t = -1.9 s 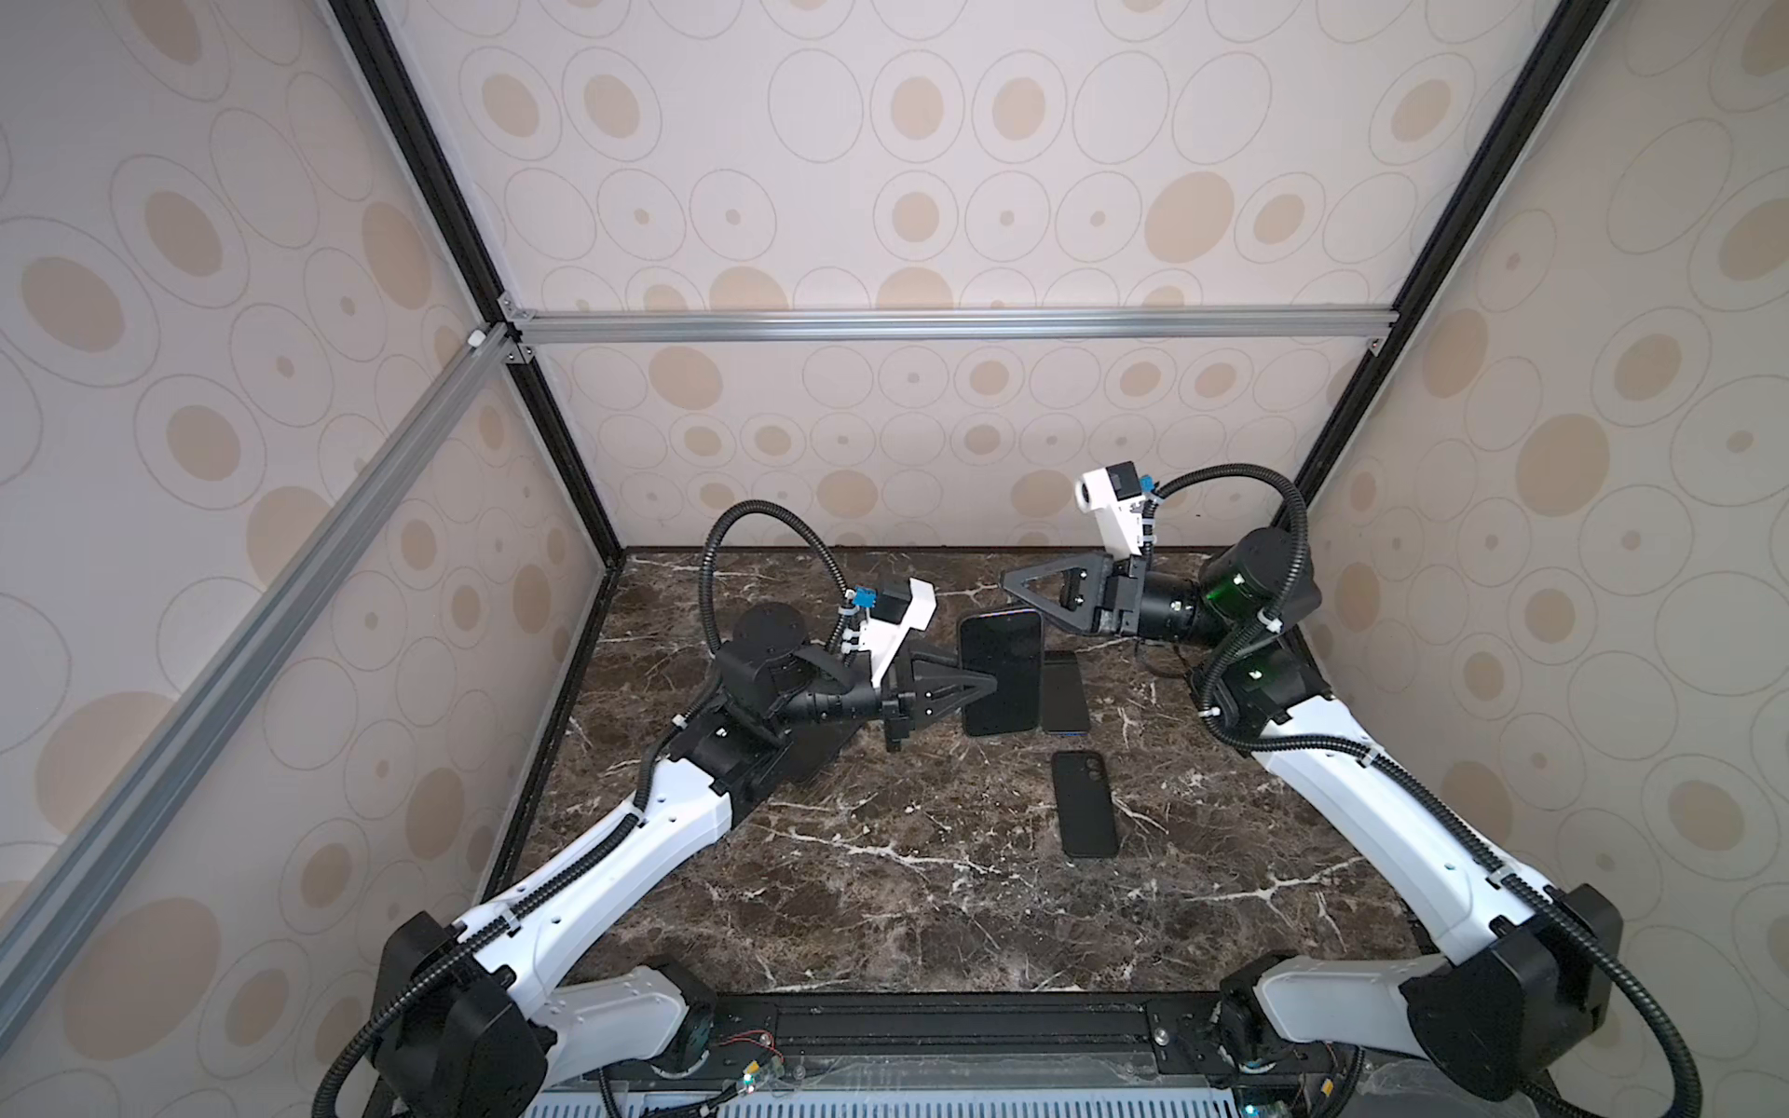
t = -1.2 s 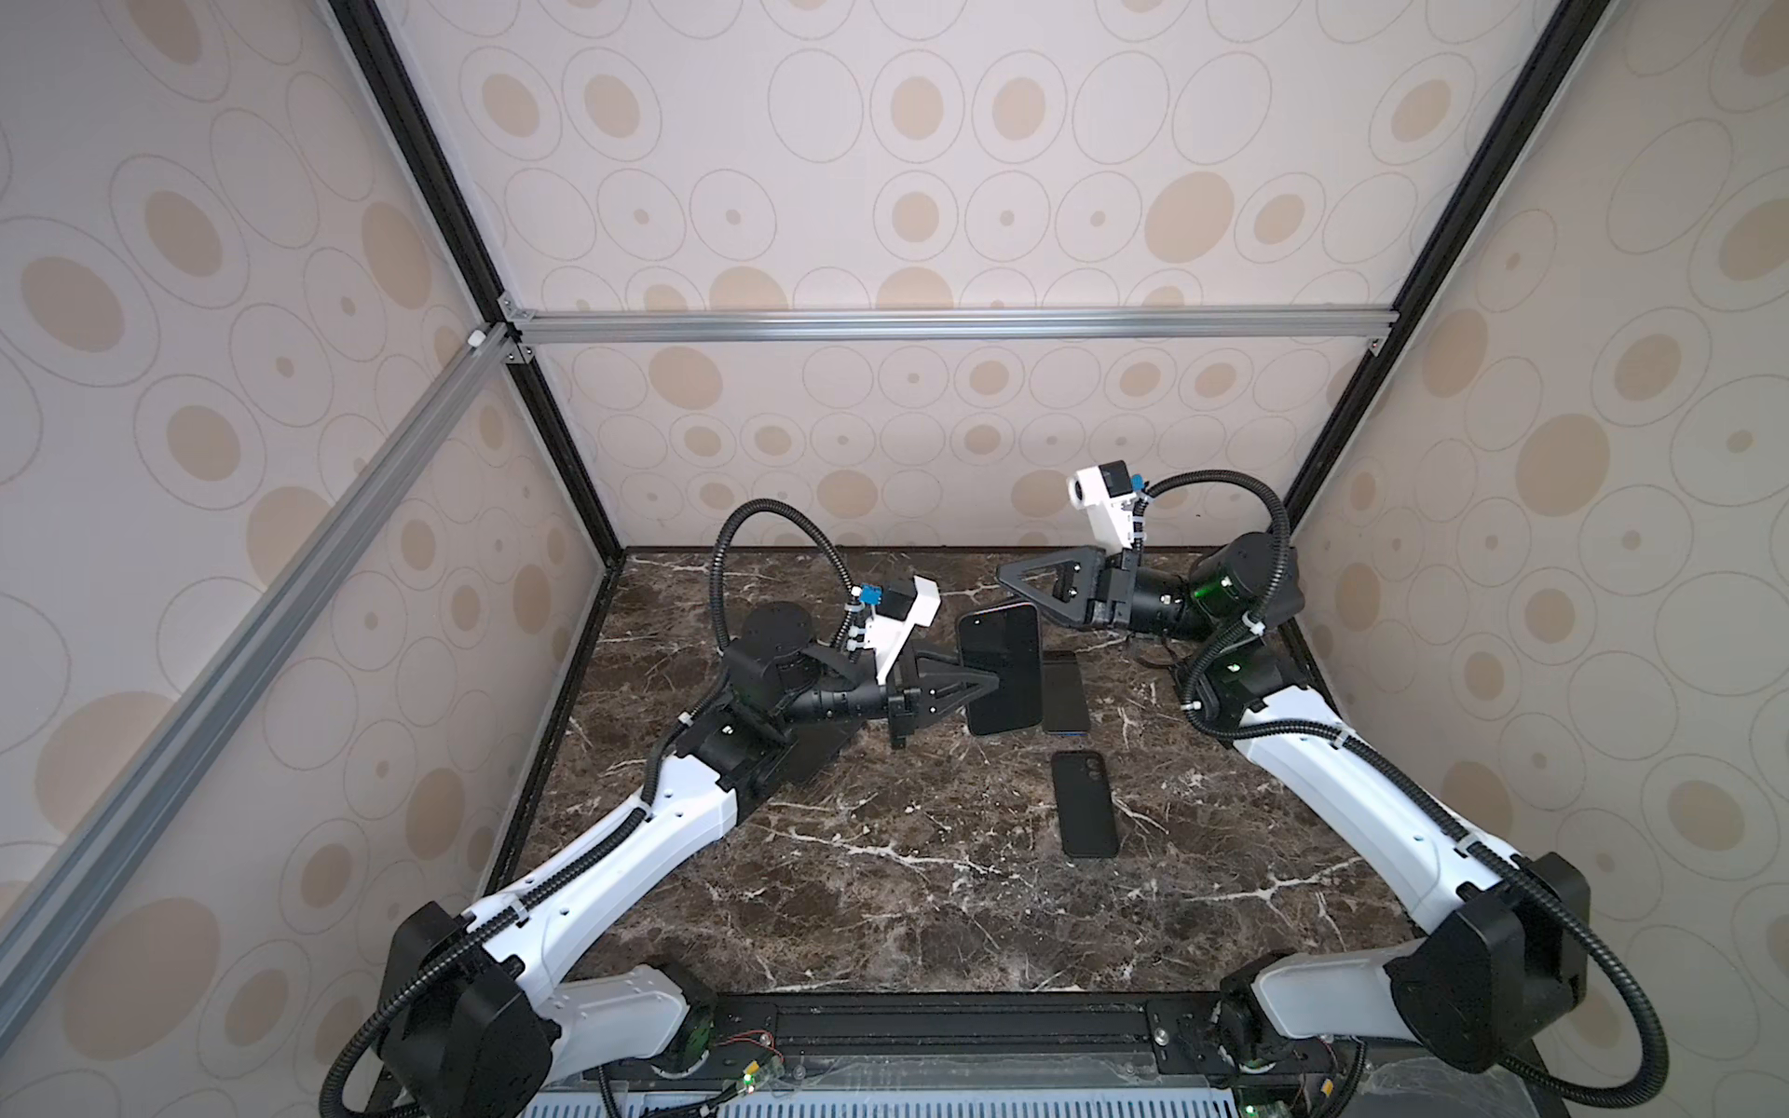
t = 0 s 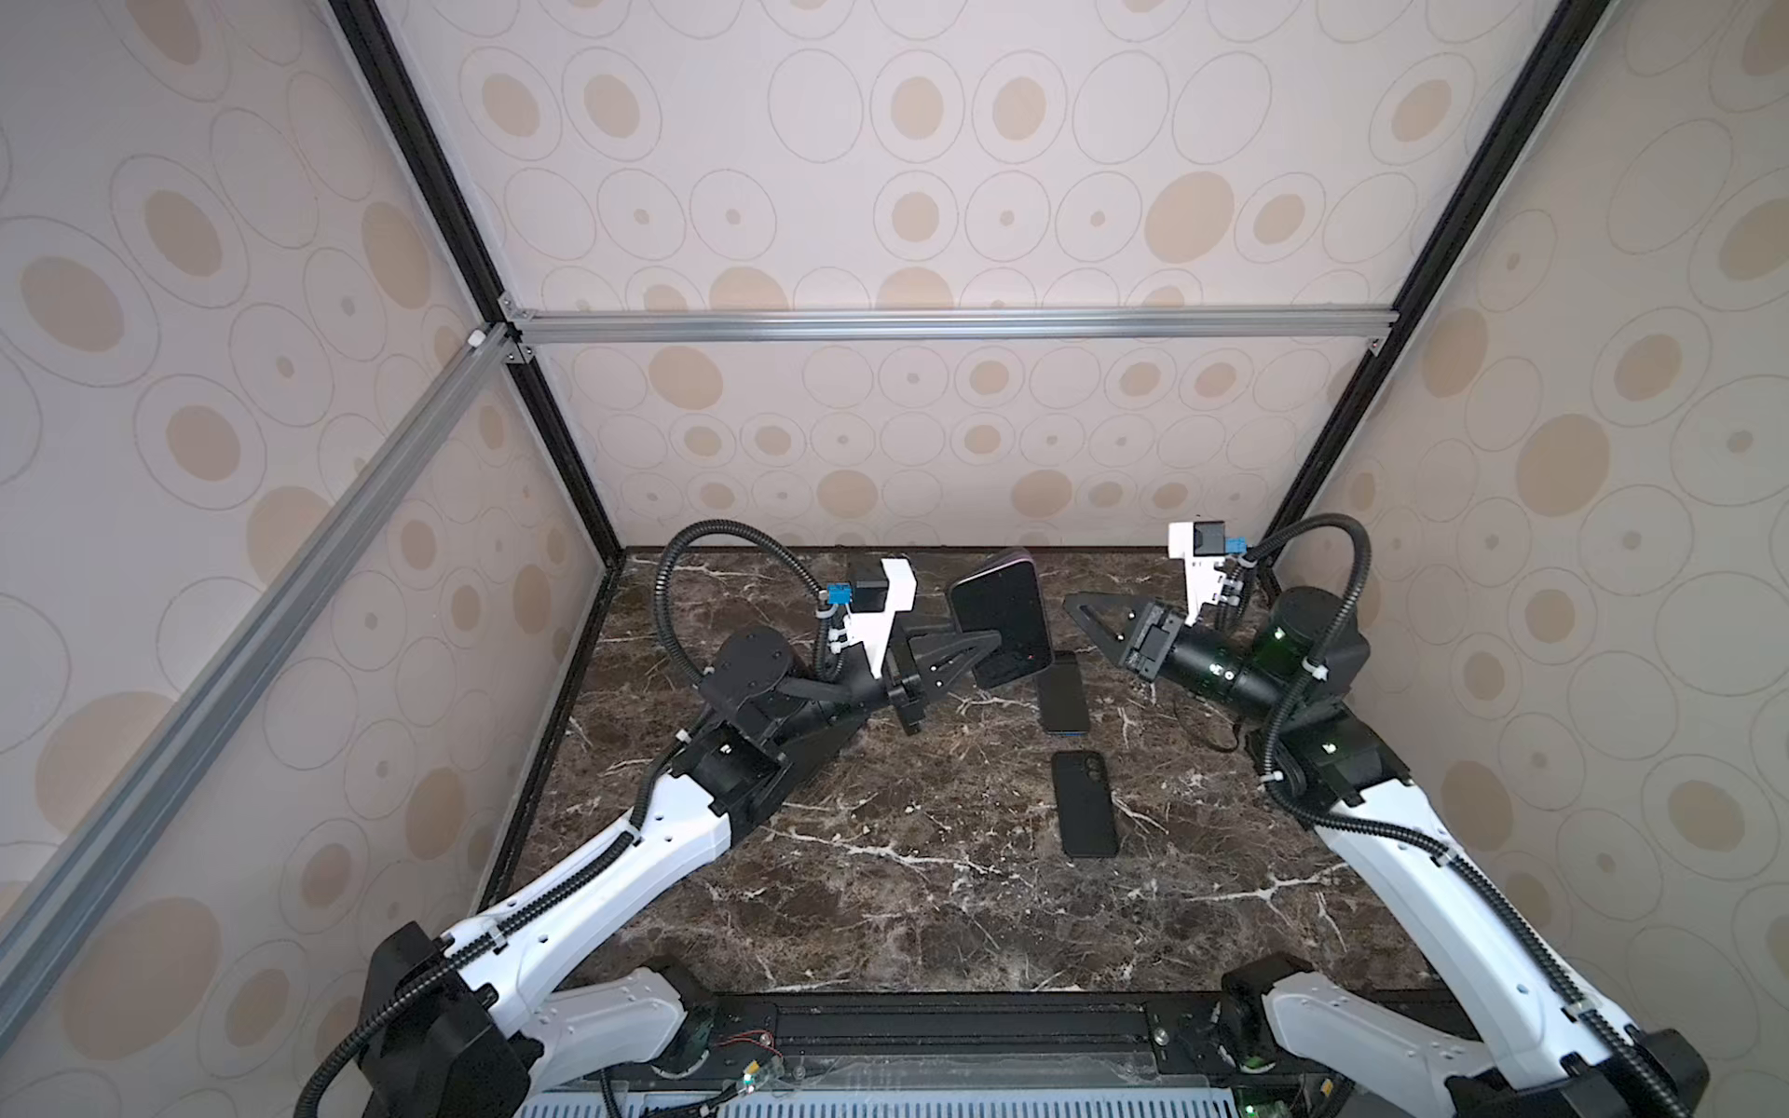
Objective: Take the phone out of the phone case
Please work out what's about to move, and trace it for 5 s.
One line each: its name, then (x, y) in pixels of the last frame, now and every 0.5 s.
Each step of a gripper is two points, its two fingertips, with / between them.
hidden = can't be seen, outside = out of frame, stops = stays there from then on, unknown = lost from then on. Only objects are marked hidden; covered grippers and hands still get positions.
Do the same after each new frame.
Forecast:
black phone with purple edge: (998, 623) (986, 599) (973, 574) (963, 557) (972, 564) (982, 581) (997, 603) (1012, 621) (1019, 619) (1010, 605) (1002, 596)
black phone case: (998, 623) (986, 599) (973, 574) (963, 557) (972, 564) (982, 581) (997, 603) (1012, 621) (1019, 619) (1010, 605) (1002, 596)
robot's left gripper: (997, 637)/(999, 643) (967, 590)/(970, 594) (964, 580)/(967, 583) (958, 576)/(960, 579) (943, 565)/(950, 576) (943, 578)/(952, 599) (952, 599)/(959, 622) (951, 600)/(956, 623) (959, 612)/(959, 616) (945, 597)/(946, 601) (945, 595)/(946, 599)
robot's right gripper: (1068, 597)/(1076, 597) (1064, 609)/(1070, 592) (1002, 626)/(1000, 600) (990, 607)/(989, 602) (992, 617)/(992, 614) (1024, 622)/(1024, 618) (1037, 640)/(1036, 636) (1057, 654)/(1056, 650) (1062, 651)/(1061, 646) (1075, 604)/(1076, 584) (1099, 547)/(1091, 533)

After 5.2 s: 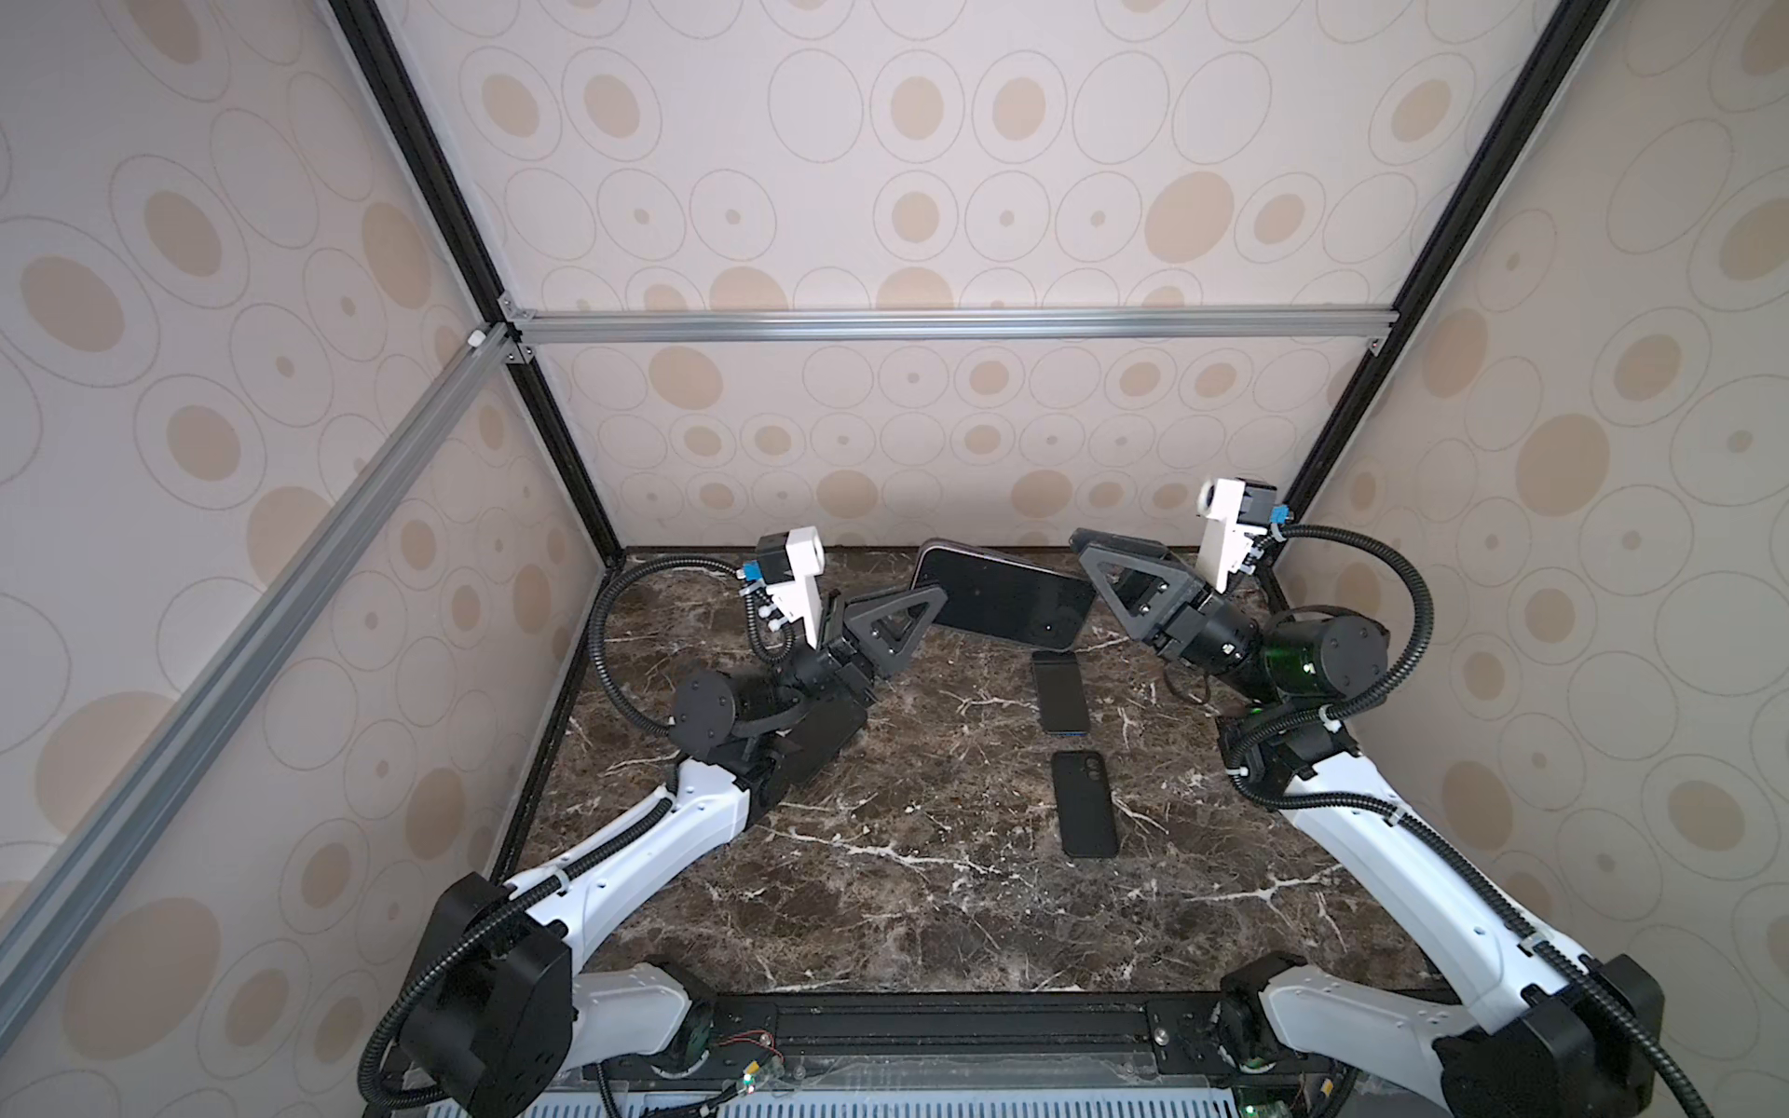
black phone with purple edge: (1001, 595) (989, 591) (978, 588) (966, 589) (957, 585) (960, 579) (962, 572) (964, 566) (966, 557) (967, 547) (978, 545)
black phone case: (1001, 595) (989, 591) (978, 588) (966, 589) (957, 585) (960, 579) (962, 572) (964, 566) (966, 557) (967, 547) (978, 543)
robot's left gripper: (943, 594)/(943, 598) (933, 589)/(933, 593) (918, 591)/(918, 594) (909, 589)/(909, 593) (898, 586)/(897, 590) (902, 581)/(901, 587) (909, 573)/(907, 580) (903, 564)/(901, 570) (905, 549)/(903, 555) (909, 541)/(907, 548) (922, 546)/(920, 553)
robot's right gripper: (1085, 551)/(1076, 537) (1070, 541)/(1062, 534) (1053, 533)/(1050, 531) (1043, 531)/(1040, 529) (1030, 534)/(1027, 532) (1033, 531)/(1028, 529) stops

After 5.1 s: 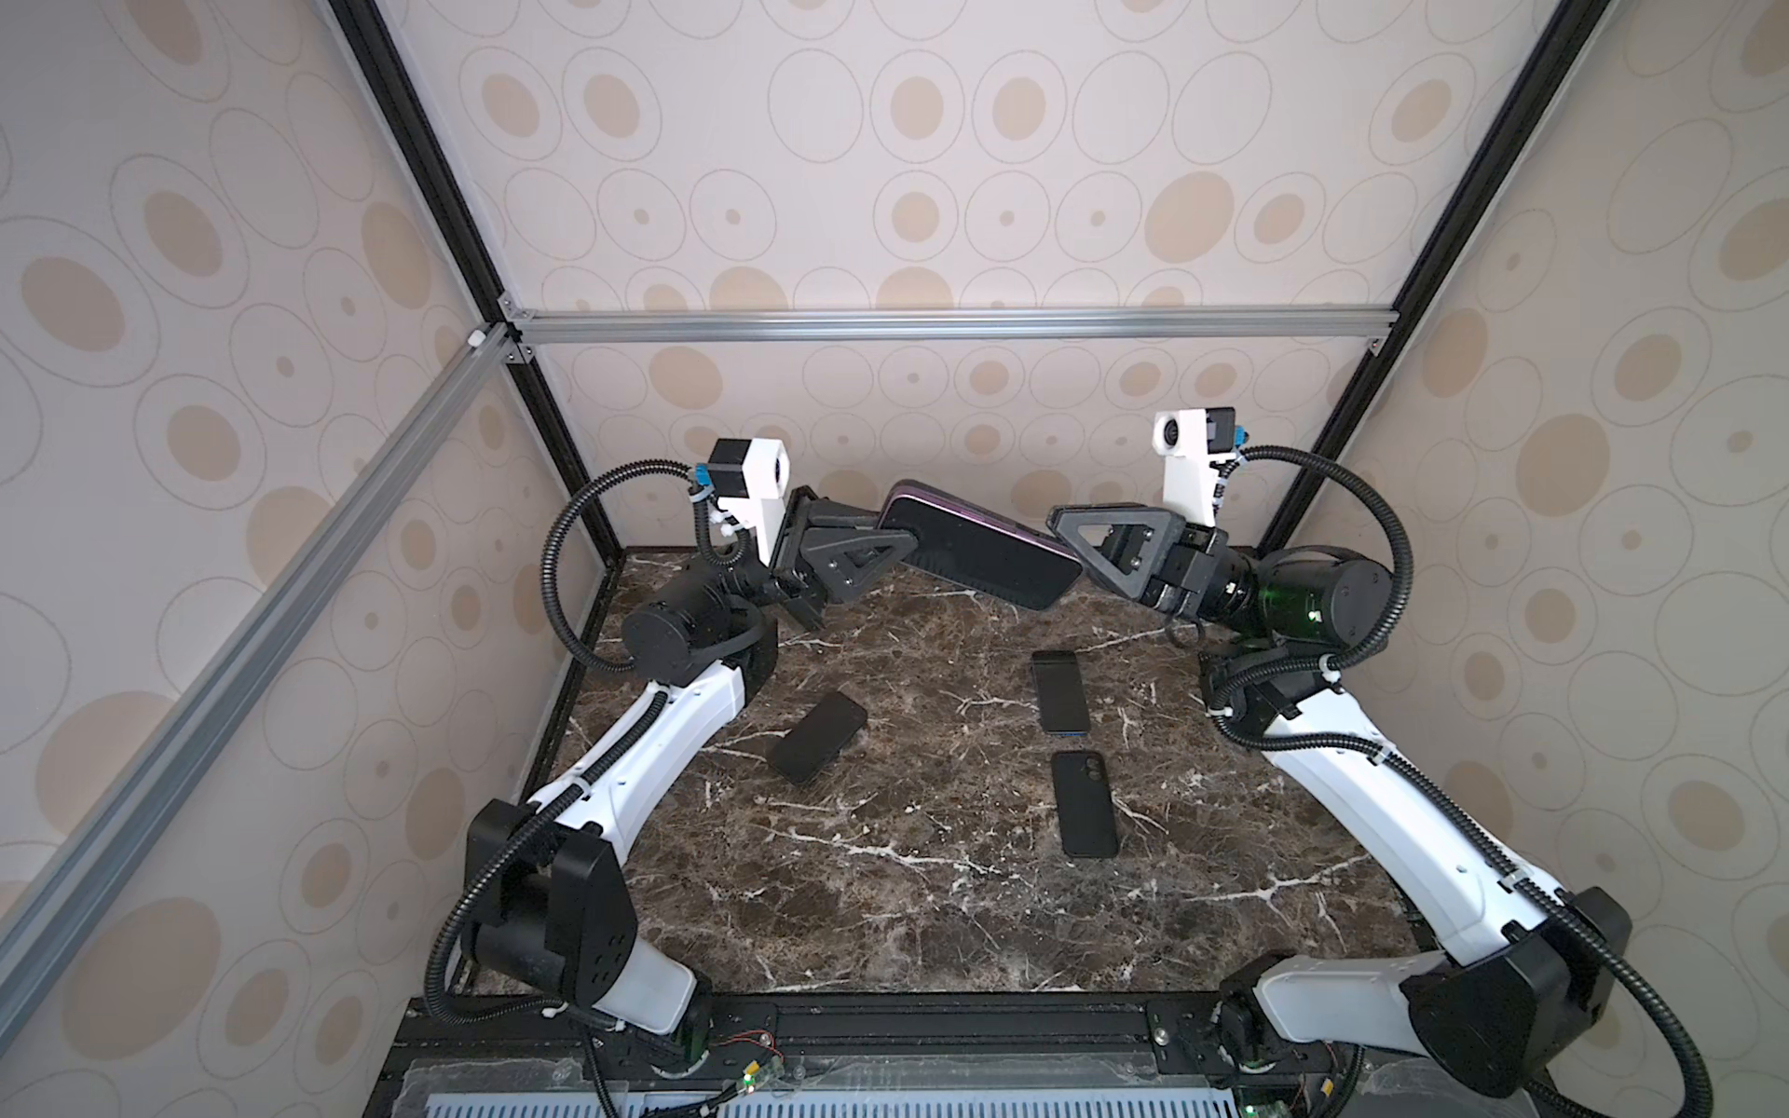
black phone with purple edge: (981, 545) (992, 551) (1043, 648) (1024, 638) (1005, 628) (989, 620) stops
black phone case: (981, 542) (992, 548) (1045, 646) (1025, 636) (1005, 626) (989, 617) stops
robot's left gripper: (925, 548)/(923, 555) (939, 557)/(938, 564) (990, 622)/(986, 630) (951, 602)/(950, 609) stops
robot's right gripper: (1043, 525)/(1039, 524) (1045, 528)/(1043, 528) (996, 540)/(996, 540) (1072, 575)/(1082, 562) (1043, 658)/(1050, 624) (1034, 668)/(1039, 630) (1048, 685)/(1058, 650) stops

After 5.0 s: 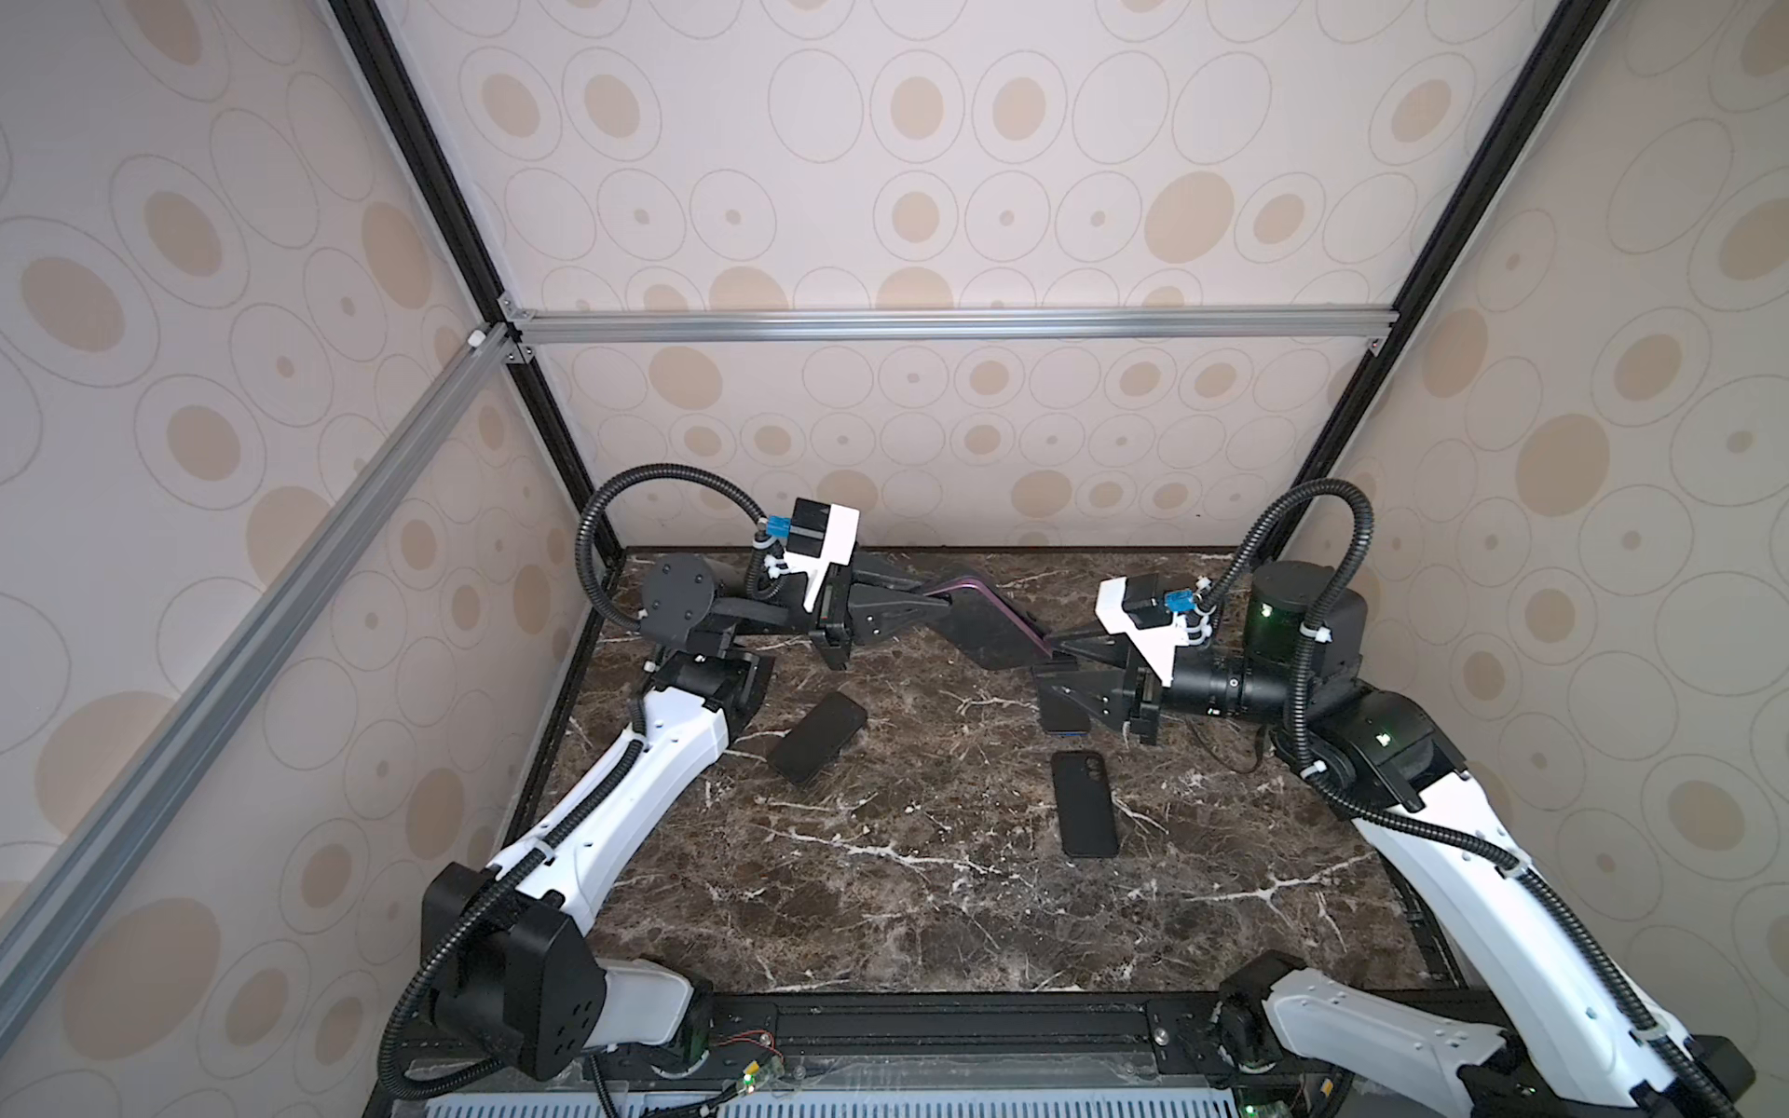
black phone with purple edge: (987, 620) (987, 627) (987, 637) (990, 644) (992, 648) (996, 652) (999, 656) (1017, 665) (1040, 678) (1042, 696) (1026, 693)
black phone case: (987, 618) (988, 624) (989, 634) (993, 638) (995, 643) (999, 645) (1001, 647) (979, 700) (942, 769) stops
robot's left gripper: (949, 609)/(948, 616) (950, 609)/(949, 616) (960, 616)/(959, 622) (960, 621)/(959, 627) (961, 624)/(960, 630) (964, 629)/(963, 636) (963, 621)/(962, 632) (958, 612)/(957, 621) (951, 593)/(952, 600) (894, 574)/(939, 602) (882, 643)/(939, 660)
robot's right gripper: (1040, 676)/(1048, 642) (1018, 683)/(1025, 650) (998, 660)/(1003, 631) (1000, 648)/(1001, 642) (1004, 651)/(1005, 646) (1012, 656)/(1014, 650) (1018, 655)/(1020, 650) (1047, 667)/(1048, 662) (1055, 674)/(1057, 669) (1045, 693)/(1048, 692) (1034, 687)/(1038, 688)

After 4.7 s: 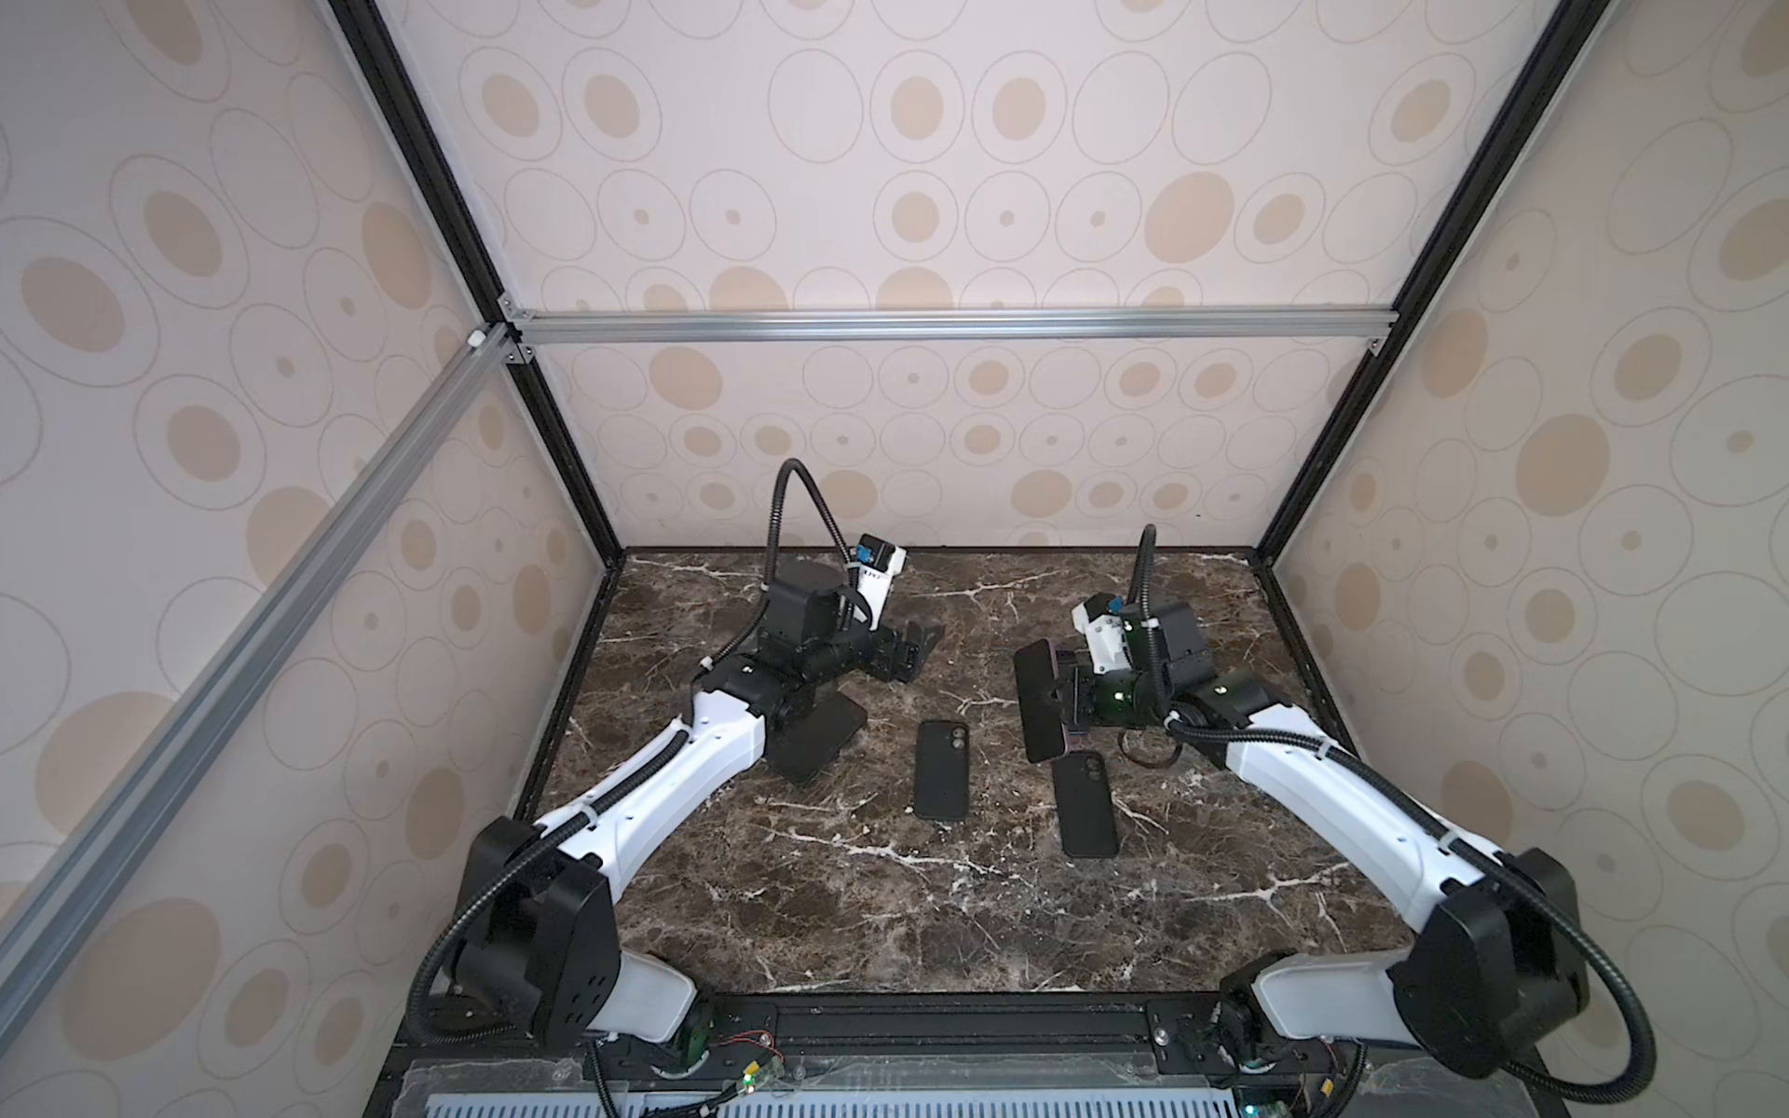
black phone with purple edge: (1040, 702) (1017, 688) (1006, 684) (995, 680) (993, 681) (986, 684) stops
robot's left gripper: (892, 605)/(945, 628) (869, 640)/(931, 653) (853, 650)/(919, 659) (856, 655)/(920, 665) (858, 657)/(923, 667) (864, 664)/(927, 674) (868, 665)/(931, 676) (870, 697)/(932, 703) (838, 738)/(896, 730) (793, 739)/(846, 718) (796, 741)/(847, 721)
robot's right gripper: (1047, 692)/(1051, 692) (1024, 680)/(1027, 681) (1012, 671)/(1015, 672) (1001, 675)/(1003, 677) (1006, 669)/(1012, 674) (1003, 674)/(1005, 676) (1003, 684)/(1008, 688) (1014, 683)/(1026, 690) (960, 726)/(980, 725) (955, 763)/(971, 761) (964, 773)/(969, 773)

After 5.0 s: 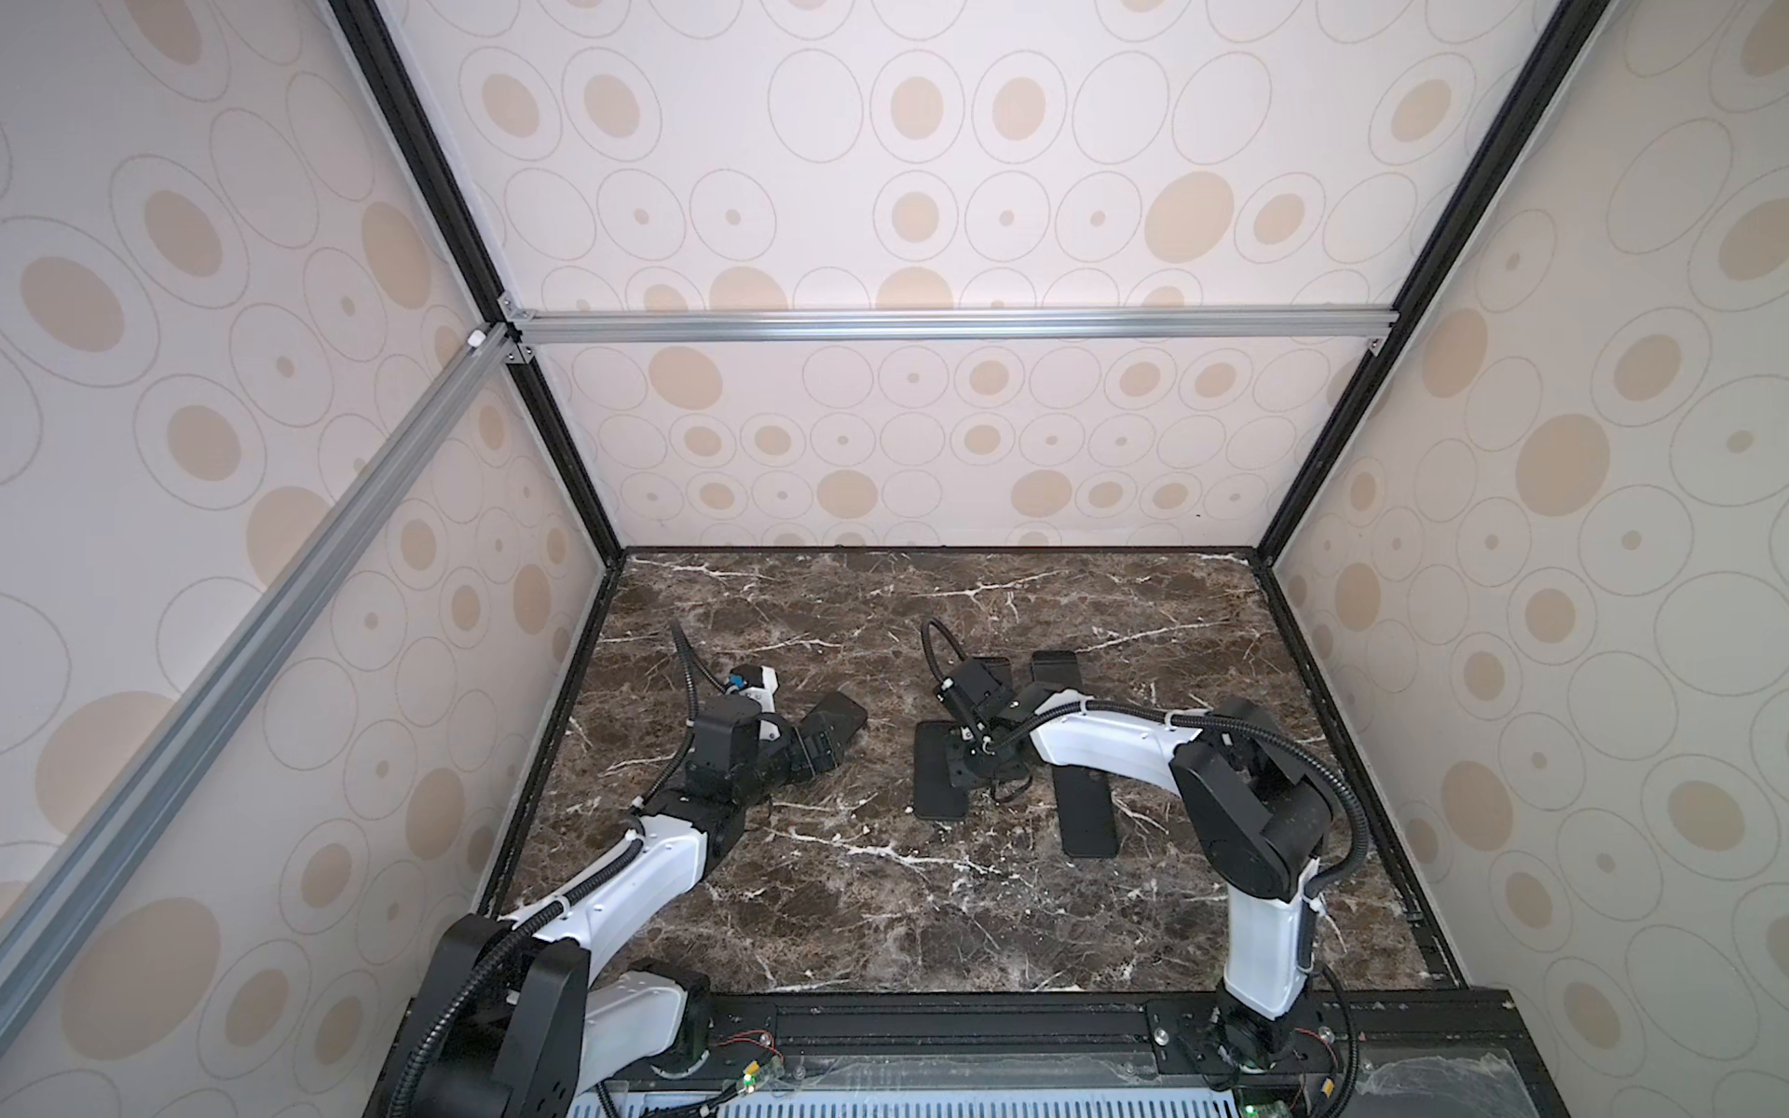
black phone case: (942, 769) (939, 797) (981, 807) (1006, 813) stops
robot's left gripper: (796, 741)/(847, 721) (797, 738)/(851, 721) (848, 743)/(906, 737) (846, 738)/(904, 732) (834, 732)/(894, 725) (772, 720)/(831, 699) (779, 725)/(833, 703) (796, 732)/(854, 718) (813, 739)/(875, 743) (822, 732)/(873, 739) (822, 727)/(866, 733)
robot's right gripper: (964, 773)/(969, 773) (967, 793)/(967, 793) (1018, 812)/(1018, 812) (1037, 812)/(1037, 812) (1028, 802)/(1054, 802) (964, 758)/(1004, 755) (938, 760)/(973, 757) (937, 762)/(972, 759) (943, 768)/(979, 765) (949, 769)/(984, 766) (955, 760)/(991, 758)

